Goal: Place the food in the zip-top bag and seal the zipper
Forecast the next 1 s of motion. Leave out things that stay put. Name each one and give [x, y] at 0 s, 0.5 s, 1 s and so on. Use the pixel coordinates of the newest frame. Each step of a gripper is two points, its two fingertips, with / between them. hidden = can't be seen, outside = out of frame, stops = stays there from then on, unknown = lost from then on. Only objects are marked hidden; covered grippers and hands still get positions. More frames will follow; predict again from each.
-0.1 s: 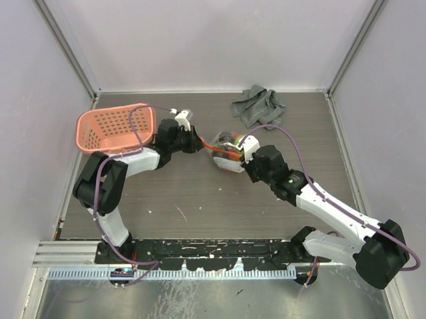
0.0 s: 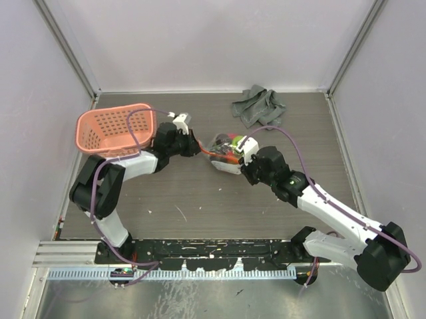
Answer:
robot's left gripper: [201, 147]/[203, 148] [181, 163]/[187, 162] [143, 158]/[164, 157]
robot's right gripper: [241, 170]/[243, 169] [233, 194]/[236, 191] [250, 174]/[270, 164]

